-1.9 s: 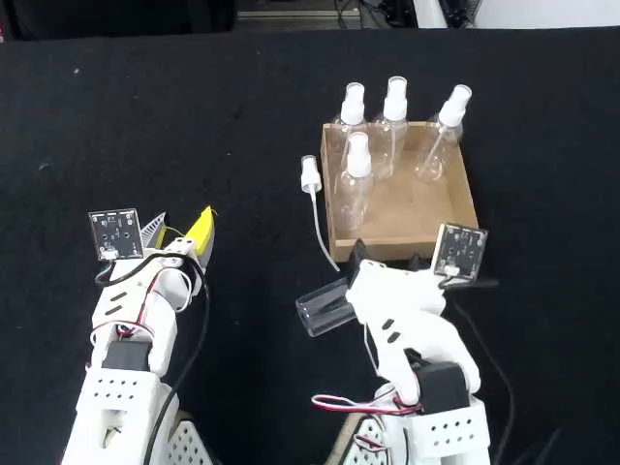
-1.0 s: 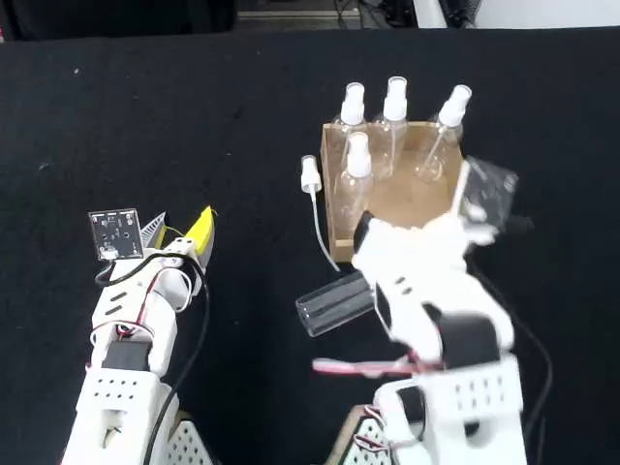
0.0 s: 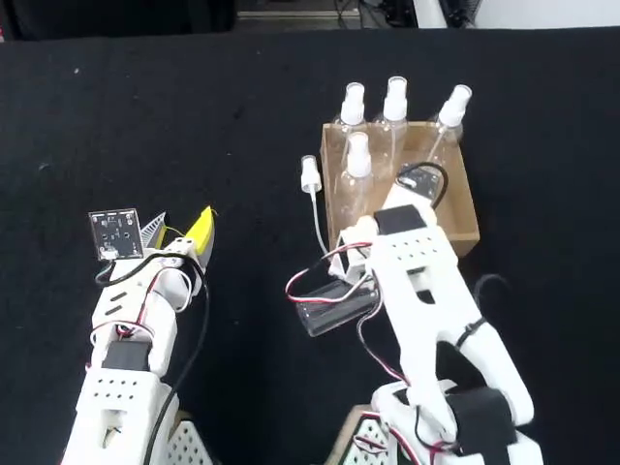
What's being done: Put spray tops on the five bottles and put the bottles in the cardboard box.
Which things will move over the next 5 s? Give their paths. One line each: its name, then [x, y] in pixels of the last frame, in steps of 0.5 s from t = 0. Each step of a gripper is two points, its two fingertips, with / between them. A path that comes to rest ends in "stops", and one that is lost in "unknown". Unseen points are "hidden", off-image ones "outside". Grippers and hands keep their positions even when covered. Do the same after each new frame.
clear plastic bottle: [347, 300] [350, 307] [370, 324] [402, 338] [423, 346] [443, 354] [490, 355] [543, 355] [575, 355] hidden hidden
right gripper: [350, 282]/[400, 264] [338, 293]/[387, 277] [357, 308]/[405, 299] [398, 315]/[446, 319] [427, 322]/[470, 335] [455, 329]/[495, 352] [483, 327]/[520, 355] [511, 322]/[544, 354] [538, 325]/[566, 359] [563, 339]/[583, 374] [567, 353]/[583, 387]

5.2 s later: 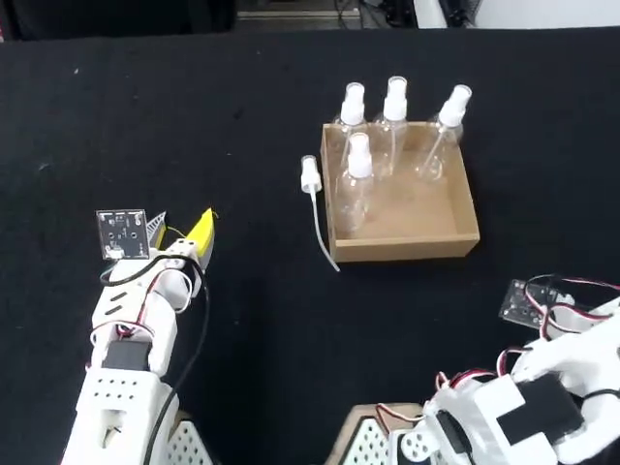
left gripper: [166, 212]/[210, 207] [166, 212]/[210, 207] [166, 212]/[210, 207] [166, 212]/[210, 207] [166, 212]/[210, 207] [186, 222]/[230, 222] [220, 237]/[263, 245] [269, 232]/[311, 250] [284, 215]/[325, 232] stops
right gripper: [562, 358]/[578, 391] [561, 345]/[580, 377] [550, 313]/[575, 342] [536, 302]/[562, 329] [555, 294]/[582, 321] [559, 271]/[592, 296] [539, 245]/[581, 266] [540, 250]/[581, 271] [555, 263]/[593, 286] stops

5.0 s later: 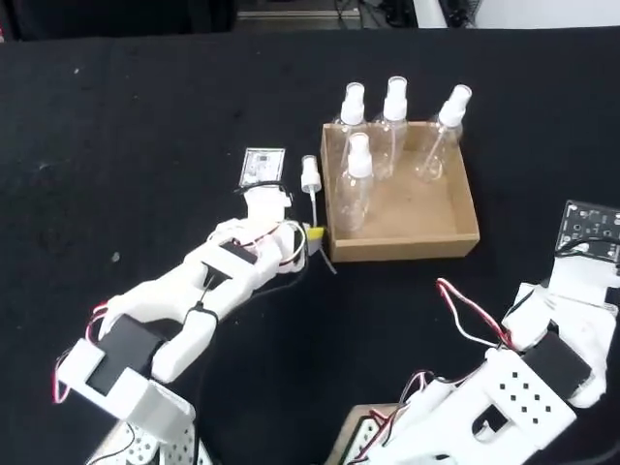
clear plastic bottle: hidden hidden hidden hidden hidden hidden hidden hidden hidden [444, 250] [350, 247]
white spray top with tube: [315, 204] [312, 204] [294, 201] [218, 225] [180, 253] [175, 256] [175, 254] [175, 257] [168, 258] [147, 264] [125, 226]
left gripper: [288, 217]/[324, 232] [289, 219]/[323, 232] [283, 225]/[294, 231] [205, 249]/[217, 253] [164, 282]/[193, 291] [161, 258]/[194, 267] [164, 228]/[196, 235] [167, 227]/[200, 235] [166, 227]/[192, 234] [141, 216]/[170, 218] [100, 176]/[134, 171]
right gripper: [553, 263]/[591, 286] [553, 263]/[591, 286] [553, 263]/[591, 286] [547, 267]/[586, 290] [545, 268]/[584, 291] [545, 268]/[584, 291] [545, 268]/[584, 291] [545, 268]/[584, 291] [535, 260]/[576, 282] [461, 249]/[510, 250] [320, 245]/[366, 220]

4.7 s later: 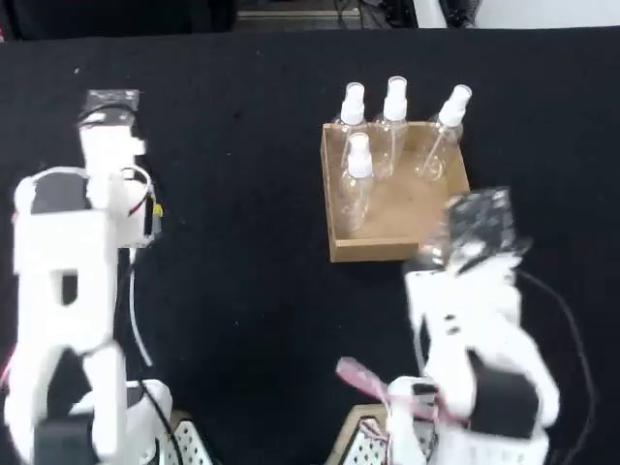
clear plastic bottle: [444, 250] [288, 245] [286, 258] [285, 265] [285, 265] [285, 265] [285, 265] [285, 265] [294, 261] [342, 237] [385, 210]
white spray top with tube: [135, 267] [118, 199] [167, 165] [214, 153] [231, 149] [227, 137] hidden hidden hidden hidden [388, 184]
left gripper: [126, 208]/[159, 208] [82, 155]/[118, 146] [130, 118]/[173, 113] [182, 101]/[226, 100] [205, 93]/[249, 94] [199, 84]/[245, 85] [212, 102]/[261, 108] [241, 132]/[293, 146] [253, 158]/[307, 176] [198, 164]/[248, 171] [158, 183]/[204, 183]
right gripper: [416, 244]/[469, 232] [256, 246]/[297, 211] [250, 255]/[291, 221] [247, 261]/[287, 228] [247, 261]/[287, 228] [247, 261]/[287, 228] [247, 261]/[287, 228] [247, 261]/[287, 228] [257, 254]/[298, 223] [309, 222]/[355, 203] [354, 189]/[405, 181]

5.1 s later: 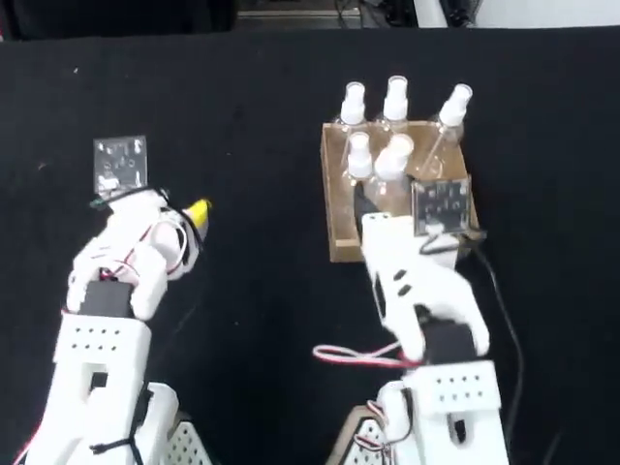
clear plastic bottle: [388, 202] [422, 188] [421, 178] [414, 179] [418, 181] [421, 181] stops
white spray top with tube: [391, 175] [429, 165] [430, 157] [422, 159] [426, 161] [429, 161] [431, 167] stops
left gripper: [164, 198]/[207, 200] [169, 219]/[211, 219] [170, 225]/[211, 225] [169, 229]/[210, 224] [170, 226]/[209, 218] stops
right gripper: [358, 182]/[410, 175] [397, 165]/[448, 168] [396, 148]/[447, 153] [391, 152]/[438, 155] [396, 153]/[442, 157] [399, 153]/[446, 158] [403, 162]/[447, 166] stops

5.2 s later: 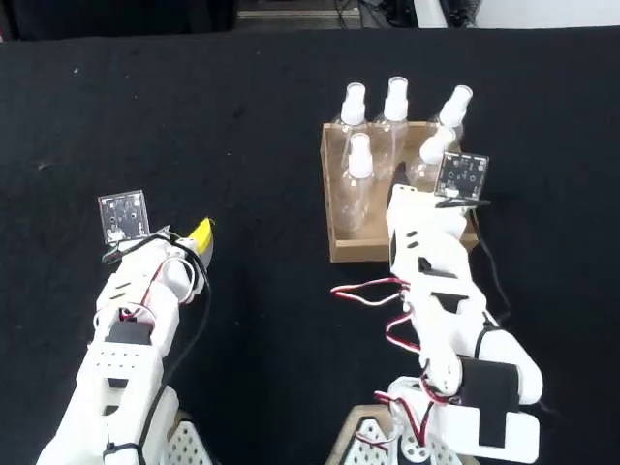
clear plastic bottle: [421, 186] [423, 186] [420, 187] [413, 188] stops
white spray top with tube: [430, 166] [433, 164] [426, 160] [410, 158] stops
right gripper: [402, 162]/[448, 166] [402, 168]/[451, 172] [404, 176]/[452, 181] [412, 174]/[458, 181] [415, 174]/[460, 181] [404, 181]/[449, 183] [402, 185]/[444, 187] [401, 187]/[443, 189] [399, 189]/[439, 190] [395, 192]/[433, 192] [396, 192]/[430, 192]

